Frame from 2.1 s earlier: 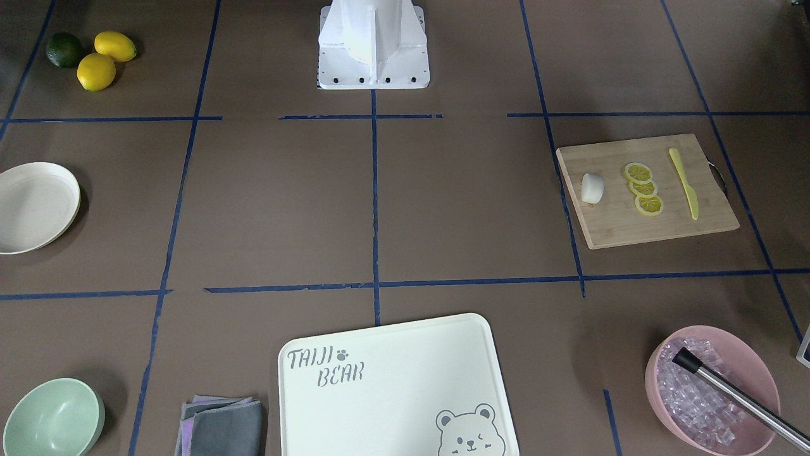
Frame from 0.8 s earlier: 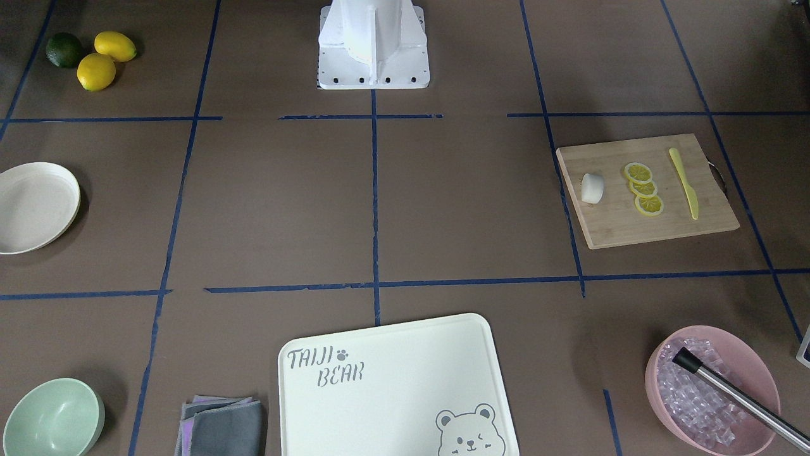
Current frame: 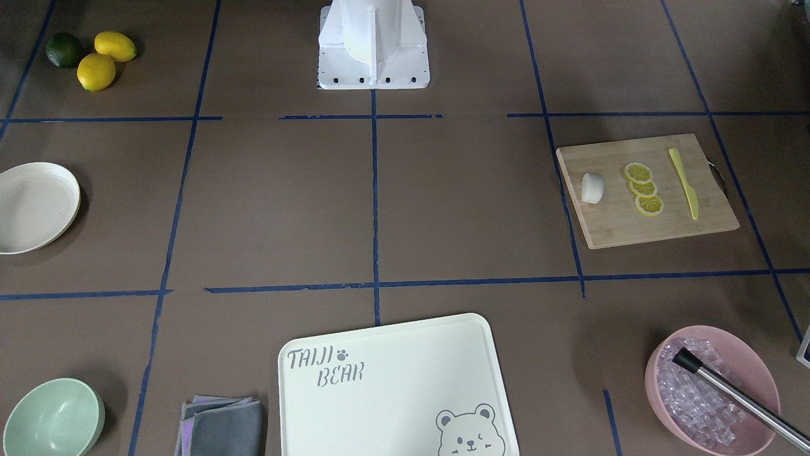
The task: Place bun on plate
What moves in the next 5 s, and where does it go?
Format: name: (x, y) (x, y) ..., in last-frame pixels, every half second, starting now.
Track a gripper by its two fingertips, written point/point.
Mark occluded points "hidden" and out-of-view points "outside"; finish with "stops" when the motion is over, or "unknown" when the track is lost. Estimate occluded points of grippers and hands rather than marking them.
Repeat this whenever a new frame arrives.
round white plate: (27, 208) (27, 208) (27, 208) (27, 208) (27, 208) (27, 208) (62, 208) (97, 209) (167, 206) (272, 199) (375, 193)
robot's right gripper: outside outside outside outside outside (0, 212)/outside outside (25, 218)/(23, 218) (148, 209)/(146, 209) (270, 201)/(268, 202) (330, 188)/(329, 188)

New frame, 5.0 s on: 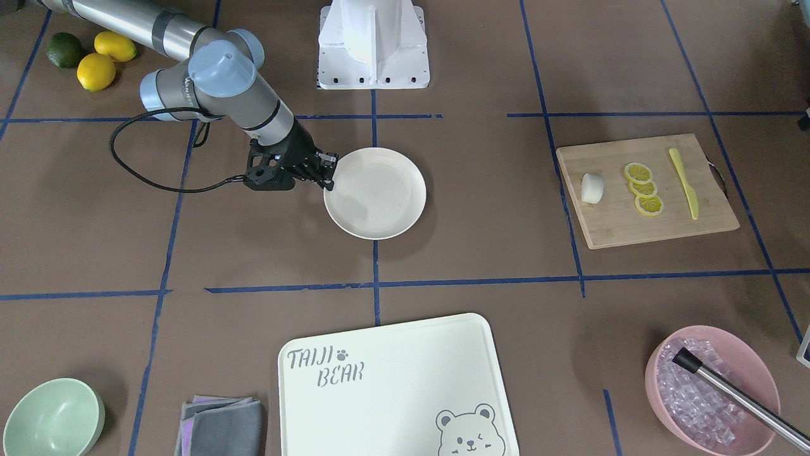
small white bun: (592, 189) (592, 189) (592, 189) (592, 189) (592, 189) (592, 189) (592, 189) (592, 189) (595, 190) (578, 188) (508, 178)
robot's left gripper: outside/(805, 127) outside/(804, 126) outside/(794, 123) (777, 142)/(736, 128) (675, 160)/(635, 144) (628, 184)/(587, 170) (617, 195)/(576, 184) (618, 196)/(577, 187) (607, 196)/(581, 190) (591, 193)/(581, 191) (505, 184)/(494, 182)
robot's right gripper: (330, 189)/(328, 189) (335, 187)/(332, 187) (334, 183)/(312, 183) (263, 189)/(225, 187) (133, 178)/(91, 182) (40, 168)/outside (24, 167)/outside stops

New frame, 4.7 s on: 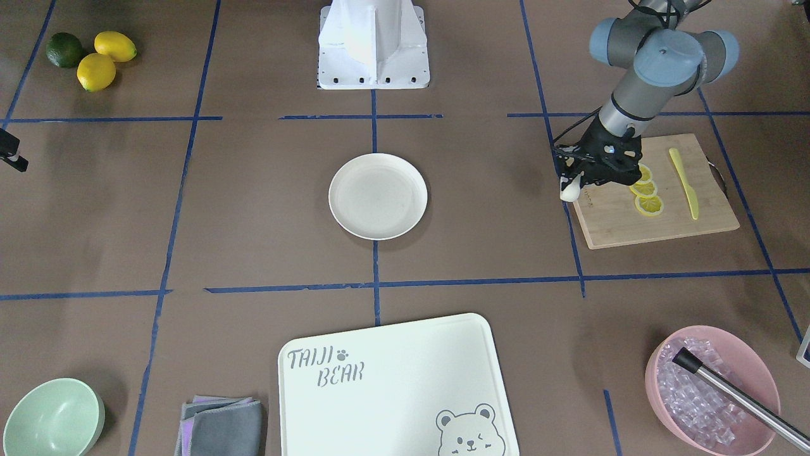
small white bun: (571, 187) (460, 171) (407, 171) (391, 182) (376, 191) stops
robot's left gripper: (572, 192)/(562, 189) (453, 170)/(443, 169) (386, 185)/(375, 185) (382, 194)/(371, 195) (386, 193)/(367, 194) (392, 188)/(358, 189) (451, 158)/(404, 156) (586, 148)/(536, 140) (733, 150)/(679, 137) outside/(801, 145) outside
robot's right gripper: (25, 168)/outside (25, 168)/outside (24, 168)/outside (24, 168)/outside (24, 168)/outside (24, 169)/outside (18, 169)/outside outside outside outside outside

